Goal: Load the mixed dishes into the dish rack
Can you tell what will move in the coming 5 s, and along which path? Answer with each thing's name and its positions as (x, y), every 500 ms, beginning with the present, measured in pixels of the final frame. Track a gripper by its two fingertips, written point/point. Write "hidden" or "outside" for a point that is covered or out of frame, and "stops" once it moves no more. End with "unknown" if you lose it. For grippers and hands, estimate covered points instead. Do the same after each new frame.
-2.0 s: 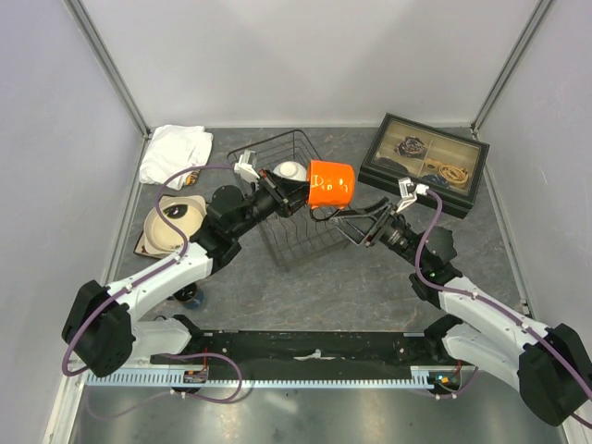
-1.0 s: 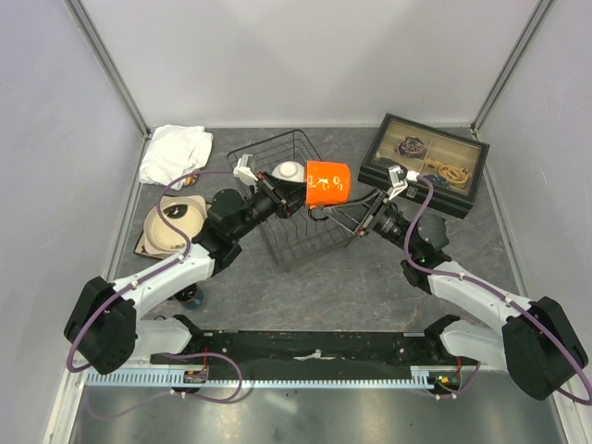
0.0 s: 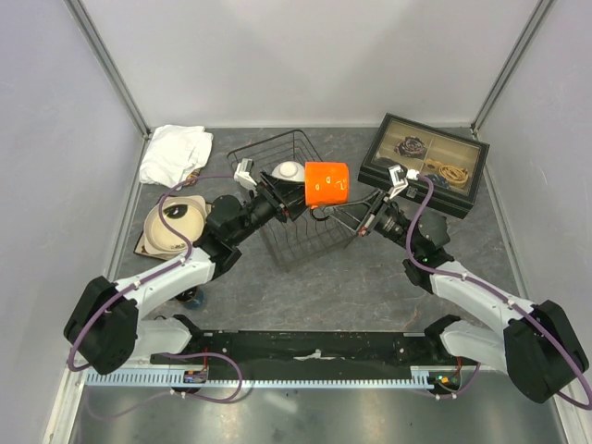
orange mug: (327, 184) (330, 173) (302, 154) (266, 145) (257, 152) (257, 161) (256, 168) stops
robot's left gripper: (317, 194)/(318, 185) (295, 207)/(296, 197) (244, 210)/(254, 202) (194, 229)/(211, 220) (177, 236)/(195, 227) (175, 239)/(194, 230) (175, 238)/(194, 230) (176, 238)/(195, 230) (172, 239)/(191, 231) stops
robot's right gripper: (326, 208)/(326, 207) (332, 201)/(332, 200) (319, 162)/(321, 161) (277, 167)/(280, 166) (269, 163)/(272, 162) (269, 173)/(271, 172) (268, 181)/(271, 179) (268, 185)/(270, 183) (266, 185)/(270, 183) (259, 184)/(272, 177) (266, 172)/(283, 166)

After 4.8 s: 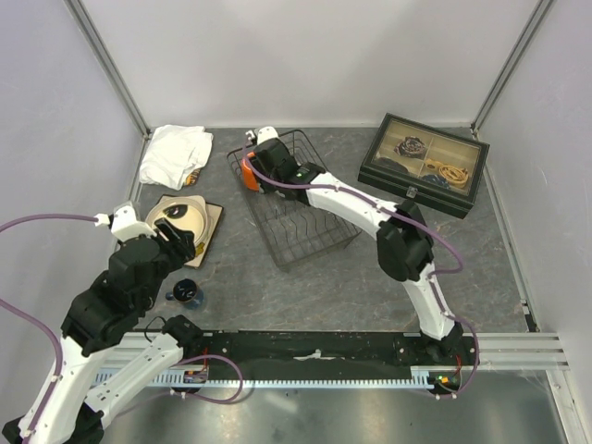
robot's left gripper: (171, 241)/(192, 231) (180, 235)/(209, 224) (182, 221)/(209, 210) (180, 232)/(204, 221) (175, 231)/(195, 217) (181, 221)/(200, 207) (181, 221)/(199, 207) (182, 219)/(195, 208) (188, 214)/(191, 211) (189, 205)/(189, 205) (194, 200)/(194, 200)
robot's right gripper: (263, 180)/(279, 173) (297, 214)/(313, 209) (340, 237)/(357, 233) (344, 254)/(360, 250) (341, 255)/(358, 251) (338, 256)/(357, 252) (338, 256)/(357, 252) (341, 256)/(362, 253) (344, 256)/(366, 253) stops

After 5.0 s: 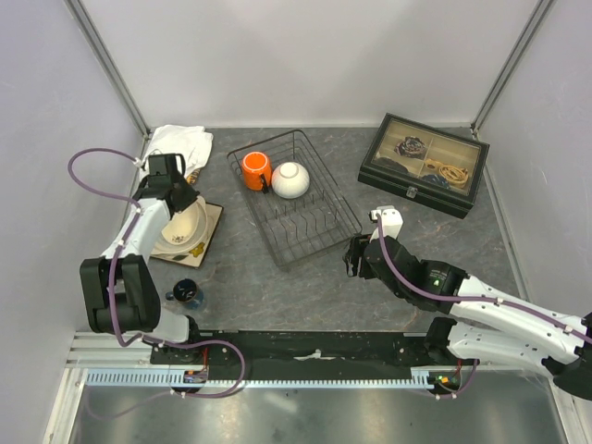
small cream plate with dark patch: (177, 220) (190, 220) (187, 222) (181, 224) (181, 224) (181, 224) (177, 225) (177, 225) (186, 222) (194, 208) (200, 193)
robot's left gripper: (193, 199)/(193, 199) (214, 208)/(214, 208) (212, 204)/(213, 203) (207, 198)/(220, 193) (195, 204)/(206, 200) (192, 213)/(202, 209) (191, 218)/(199, 216) (196, 216)/(196, 216) (207, 208)/(207, 208) (208, 190)/(208, 190) (209, 182)/(209, 182)

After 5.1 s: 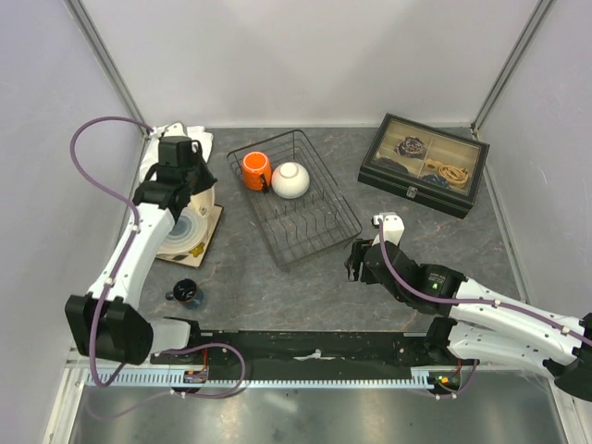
small cream plate with dark patch: (201, 190) (229, 171) (252, 187) (264, 196) (266, 200) (269, 204) (270, 209) (271, 218) (274, 223) stops
robot's left gripper: (211, 176)/(211, 176) (230, 158)/(230, 158) (250, 181)/(250, 181) (263, 187)/(263, 187) (263, 192)/(263, 192) (266, 189)/(266, 189) (266, 199)/(266, 199) (267, 208)/(267, 208) (270, 212)/(270, 212) (270, 215)/(270, 215) (268, 220)/(272, 216)
robot's right gripper: (347, 262)/(370, 260) (349, 257)/(372, 256) (358, 250)/(382, 250) (358, 251)/(382, 251) (359, 253)/(383, 253) (360, 254)/(384, 255) (360, 255)/(384, 255) (361, 257)/(385, 257) stops

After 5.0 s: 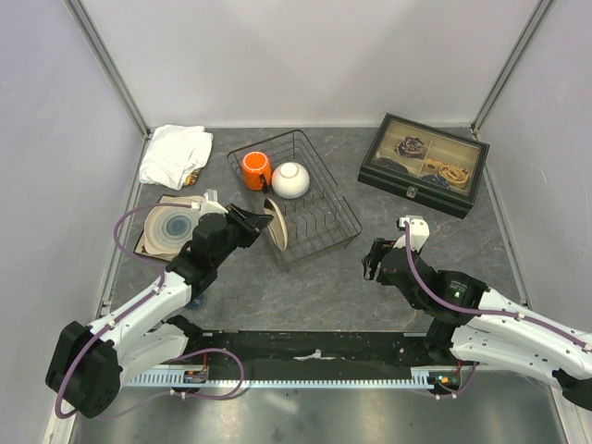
large plate with blue rings: (177, 227) (177, 227) (177, 227) (177, 227) (177, 227) (177, 227) (176, 227) (175, 227) (176, 228) (185, 220) (193, 212)
robot's left gripper: (269, 220)/(271, 216) (259, 219)/(265, 211) (212, 191)/(221, 182) (204, 219)/(215, 213) (200, 219)/(212, 214) (201, 215)/(212, 211) (198, 220)/(209, 217) (201, 219)/(201, 219) (205, 216)/(205, 216) (211, 200)/(211, 200) (217, 189)/(217, 189)
robot's right gripper: (364, 259)/(388, 260) (364, 259)/(388, 260) (371, 261)/(395, 262) (374, 262)/(399, 263) (375, 263)/(399, 264) (374, 263)/(399, 264) (374, 263)/(399, 264) (375, 262)/(399, 264) (375, 262)/(399, 264) (371, 261)/(397, 260) (322, 237)/(350, 230)

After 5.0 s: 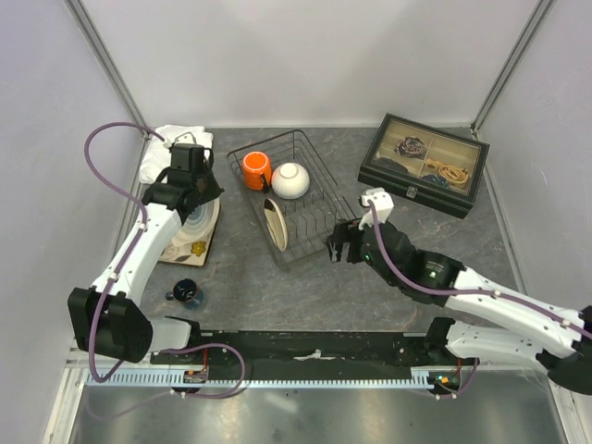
large plate with blue rings: (191, 213) (212, 197) (218, 194) (216, 198) (216, 200) (217, 200) (216, 200) (218, 200) (224, 206) (235, 222) (246, 223)
robot's left gripper: (216, 189)/(216, 189) (228, 178)/(228, 178) (231, 171)/(231, 171) (227, 172)/(227, 172) (228, 176)/(228, 176) (229, 175)/(229, 175) (230, 175)/(230, 175) (230, 175)/(230, 175) (232, 178)/(234, 175) (223, 171)/(239, 154) (187, 170)/(211, 151)
robot's right gripper: (326, 238)/(354, 231) (269, 227)/(296, 217) (235, 221)/(262, 209) (221, 208)/(248, 199) (219, 196)/(244, 191) (218, 199)/(240, 195) (215, 208)/(237, 203) (220, 205)/(233, 203) (225, 208)/(235, 206) (239, 222)/(248, 219) (242, 217)/(252, 213)

